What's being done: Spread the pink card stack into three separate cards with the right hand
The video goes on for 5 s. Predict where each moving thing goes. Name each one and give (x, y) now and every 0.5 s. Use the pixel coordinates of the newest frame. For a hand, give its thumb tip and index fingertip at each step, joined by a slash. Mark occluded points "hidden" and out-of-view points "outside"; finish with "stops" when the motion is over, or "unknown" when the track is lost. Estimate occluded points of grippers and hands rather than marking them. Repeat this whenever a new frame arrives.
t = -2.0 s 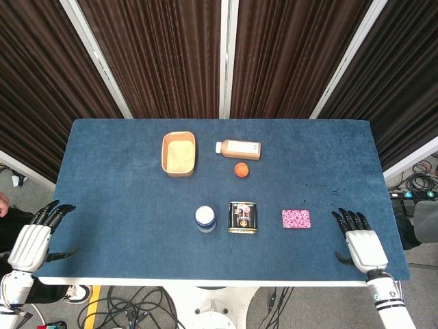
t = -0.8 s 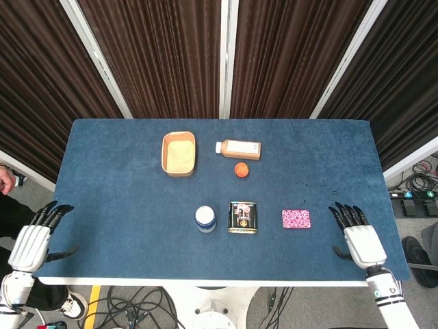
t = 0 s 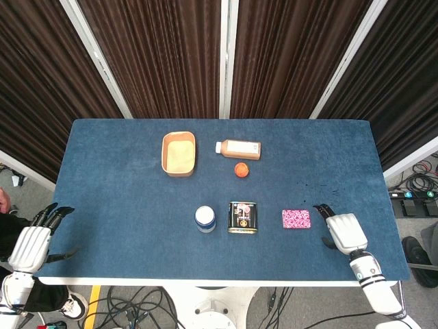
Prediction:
pink patterned card: (296, 219) (296, 219) (296, 219) (296, 219) (296, 218) (296, 218) (296, 216) (292, 208) (282, 195) (275, 193) (272, 194)
right robot hand: (322, 238)/(313, 206) (307, 231)/(299, 205) (299, 230)/(292, 206) (297, 230)/(290, 206) (295, 229)/(289, 207) (295, 228)/(289, 207) (295, 226)/(289, 206) (292, 218)/(286, 198) (282, 206)/(275, 185) (275, 203)/(267, 183) (277, 205)/(269, 183)
human hand: (3, 212)/(8, 209) outside (0, 182)/(3, 176) (6, 208)/(11, 203) (4, 193)/(8, 188) (1, 181)/(7, 176) (9, 201)/(18, 195) (7, 210)/(16, 206) (2, 186)/(8, 182) (0, 180)/(4, 176) (2, 192)/(7, 189)

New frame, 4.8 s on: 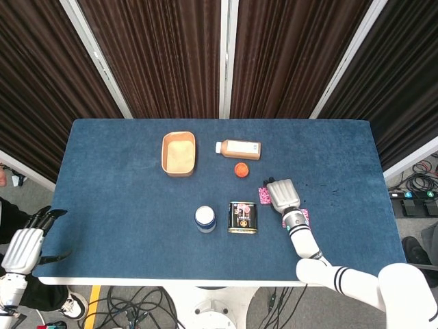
pink patterned card: (296, 218) (296, 218) (296, 218) (296, 218) (296, 218) (296, 218) (296, 218) (296, 217) (297, 210) (305, 193) (304, 189)
right robot hand: (272, 204)/(264, 184) (283, 207)/(275, 183) (295, 218)/(286, 193) (299, 227)/(289, 203) (297, 229)/(288, 205) (295, 228)/(287, 206) (294, 228)/(288, 207) (295, 227)/(288, 207) (296, 220)/(290, 199) (305, 204)/(298, 181) (303, 199)/(297, 178)
human hand: (1, 186)/(5, 184) (3, 201)/(10, 197) (2, 190)/(11, 186) (2, 183)/(11, 179) (7, 206)/(15, 200) (4, 209)/(10, 203) (1, 185)/(8, 179) (4, 191)/(11, 188) (5, 208)/(15, 201) (1, 191)/(10, 186) (1, 187)/(10, 180)

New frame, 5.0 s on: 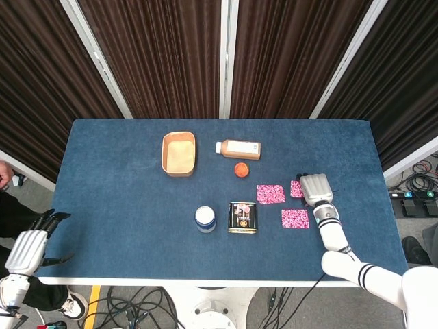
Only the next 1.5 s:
right robot hand: (303, 199)/(297, 178) (305, 201)/(298, 173) (311, 199)/(306, 164) (331, 215)/(328, 175)
human hand: (1, 187)/(10, 180) (0, 198)/(4, 193) (0, 205)/(5, 200) (7, 197)/(12, 192)

